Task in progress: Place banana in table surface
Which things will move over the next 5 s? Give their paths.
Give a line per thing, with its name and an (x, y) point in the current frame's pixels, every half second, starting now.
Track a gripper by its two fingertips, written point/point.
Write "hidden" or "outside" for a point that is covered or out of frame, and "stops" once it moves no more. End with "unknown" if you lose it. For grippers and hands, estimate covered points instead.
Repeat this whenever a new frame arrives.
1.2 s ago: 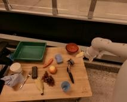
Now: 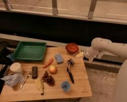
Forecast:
robot's right gripper: (78, 57)/(90, 61) (78, 57)/(90, 61) (78, 57)/(90, 61) (67, 62)/(79, 63) (50, 69)/(63, 66) (44, 72)/(57, 66) (42, 71)/(55, 66) (29, 71)/(42, 64) (24, 73)/(37, 64) (24, 75)/(37, 67) (25, 83)/(39, 75)

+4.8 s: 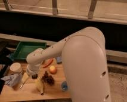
yellow banana: (40, 85) (40, 85) (40, 85) (39, 86) (36, 88) (34, 91) (32, 91) (33, 88) (32, 83) (32, 82) (34, 84)
robot's right gripper: (24, 80)/(38, 72) (27, 84)/(40, 76) (26, 84)/(39, 77) (28, 87)/(42, 80) (29, 88)/(43, 82) (31, 89)/(41, 84) (36, 86)/(38, 86) (36, 85)/(37, 84) (33, 77)/(34, 76) (32, 74)/(33, 73) (34, 80)/(37, 78)

